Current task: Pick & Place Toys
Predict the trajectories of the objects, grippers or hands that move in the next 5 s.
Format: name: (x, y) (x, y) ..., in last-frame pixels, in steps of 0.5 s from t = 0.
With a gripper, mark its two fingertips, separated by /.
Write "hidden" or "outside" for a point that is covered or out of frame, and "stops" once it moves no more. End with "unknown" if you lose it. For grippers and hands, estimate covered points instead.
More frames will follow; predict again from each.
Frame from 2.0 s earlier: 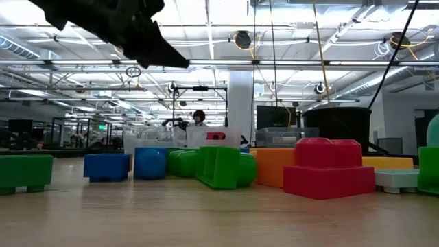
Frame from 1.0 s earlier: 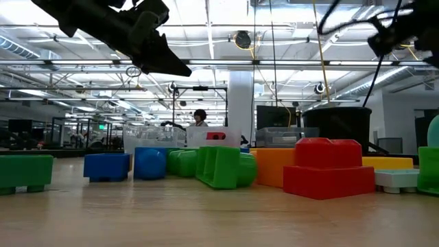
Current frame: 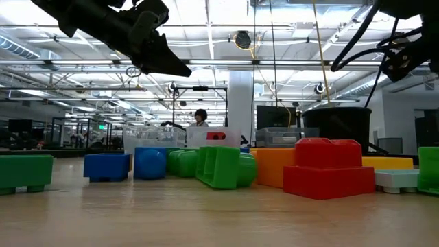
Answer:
teal foam die: hidden (324, 84) (228, 62) (209, 108) (216, 119) (219, 133) (213, 142) stops
light green block: (436, 171) (436, 171) (436, 171) (436, 171) (436, 171) (436, 171) (436, 171) (436, 171) (436, 171) (428, 171) (396, 170)
robot's left gripper: (191, 73)/(192, 73) (192, 73)/(192, 72) (180, 27)/(180, 25) (169, 31)/(169, 30) (167, 37)/(168, 36) (168, 40)/(168, 39) (168, 40)/(168, 39) (168, 40)/(168, 39) (167, 41)/(168, 40) (166, 43)/(167, 42) (166, 44)/(167, 43)
robot's right gripper: outside (333, 59)/(333, 60) (243, 47)/(243, 47) (221, 98)/(221, 98) (229, 110)/(229, 110) (229, 112)/(231, 110) (234, 78)/(240, 77) (294, 38)/(286, 54) outside/(410, 88) outside (346, 114)/(322, 121)

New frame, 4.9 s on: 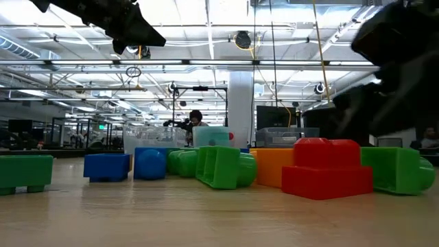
flat yellow block: hidden hidden hidden (289, 117) (280, 103) (263, 81) (253, 67) (251, 66) (231, 62) (185, 76) (156, 117)
robot's left gripper: (166, 44)/(167, 43) (164, 55)/(167, 48) (171, 78)/(177, 71) (177, 73)/(183, 65) (202, 55)/(209, 38) (232, 61)/(238, 43) (242, 69)/(249, 52) (243, 68)/(246, 60) (230, 55)/(233, 50) (177, 77)/(181, 76) (151, 114)/(156, 113)
robot's right gripper: (363, 129)/(337, 135) (344, 141)/(322, 144) (343, 164)/(327, 162) (323, 149)/(314, 147) (272, 69)/(271, 65) (261, 72)/(262, 66) (260, 67)/(261, 62) (259, 67)/(261, 61) (264, 58)/(268, 56) (283, 32)/(286, 33) (283, 34)/(286, 36)

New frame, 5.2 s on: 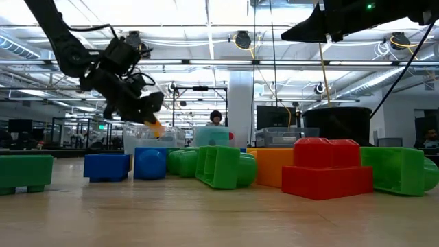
flat yellow block: (154, 126) (163, 143) hidden hidden hidden hidden hidden hidden hidden hidden hidden
flat pale mint block: hidden hidden hidden hidden hidden hidden hidden (252, 83) (250, 81) (243, 77) (206, 82)
robot's left gripper: (150, 123)/(156, 122) (149, 127)/(161, 124) (156, 103)/(171, 92) (165, 97)/(177, 82) (166, 95)/(179, 80) (167, 94)/(180, 78) (177, 85)/(188, 66) (214, 76)/(219, 50) (246, 88)/(256, 63) (246, 86)/(248, 83) (196, 75)/(198, 74)
robot's right gripper: (283, 35)/(286, 36) (283, 36)/(286, 38) (283, 37)/(283, 41) (343, 106)/(315, 115) (392, 181)/(355, 174) (358, 163)/(346, 160) (280, 88)/(278, 84) (259, 90)/(260, 85) (259, 88)/(260, 84) (259, 88)/(260, 83) (268, 57)/(271, 55)

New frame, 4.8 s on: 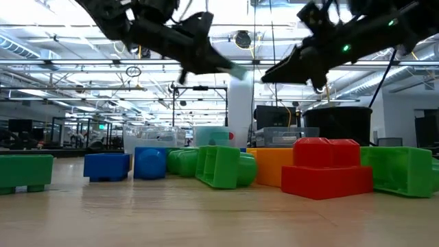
flat pale mint block: (231, 69) (169, 102) (149, 130) hidden hidden hidden hidden hidden hidden hidden hidden
light green block: (402, 172) (402, 172) (402, 172) (402, 172) (402, 172) (402, 172) (402, 172) (402, 172) (370, 167) (345, 163) hidden
robot's left gripper: (228, 70)/(230, 68) (159, 95)/(161, 96) (149, 130)/(151, 131) (141, 132)/(152, 135) (149, 106)/(163, 106) (152, 94)/(161, 83) (149, 99)/(158, 85) stops
robot's right gripper: (263, 76)/(266, 72) (271, 53)/(274, 52) (271, 55)/(274, 53) (271, 54)/(274, 53) (271, 54)/(274, 52) (268, 28)/(266, 34) outside outside/(403, 161) (366, 122)/(341, 125) (347, 160)/(343, 157) (328, 162)/(327, 158)

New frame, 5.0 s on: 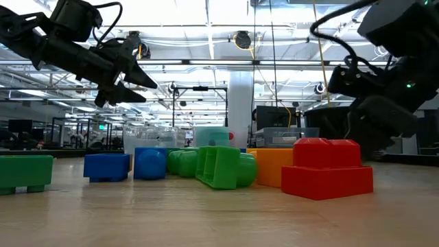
light green block: hidden hidden (271, 87) (259, 70) (255, 59) (254, 58) (220, 59) (169, 87) (148, 123) hidden hidden
robot's left gripper: (147, 99)/(158, 86) (145, 102)/(157, 88) (168, 83)/(172, 60) (219, 73)/(225, 45) (248, 73)/(258, 45) (254, 71)/(260, 54) (226, 56)/(232, 44) (158, 96)/(168, 92) (146, 129)/(156, 127) (138, 132)/(159, 130) (154, 99)/(167, 90)
robot's right gripper: (329, 163)/(329, 159) (305, 135)/(302, 136) (259, 80)/(258, 81) (243, 59)/(244, 55) (243, 60)/(244, 55) (246, 57)/(247, 50) (253, 41)/(257, 39) (272, 16)/(273, 20) (269, 23)/(271, 26) (269, 24)/(271, 27) (266, 26)/(269, 31)

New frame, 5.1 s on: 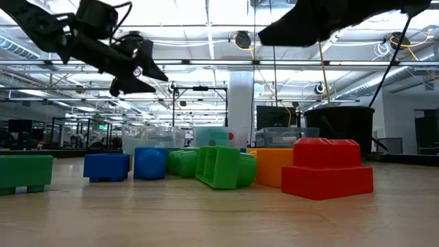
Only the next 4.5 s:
blue block: (252, 159) (252, 159) (252, 159) (253, 159) (256, 156) (252, 160) (251, 161) (244, 108) (235, 55) (232, 43)
robot's left gripper: (156, 90)/(168, 79) (162, 93)/(173, 81) (162, 97)/(173, 85) (162, 97)/(173, 86) (162, 98)/(172, 86) (162, 98)/(172, 86) (162, 98)/(172, 86) (168, 92)/(176, 78) (178, 60)/(175, 40) (221, 60)/(219, 44)
robot's right gripper: (260, 37)/(261, 42) (232, 135)/(234, 136) (243, 164)/(240, 161) (240, 151)/(238, 149) (266, 149)/(257, 147) (257, 153)/(245, 151) (256, 155)/(249, 153) (253, 122)/(250, 122) (241, 53)/(240, 56) (237, 40)/(236, 43)

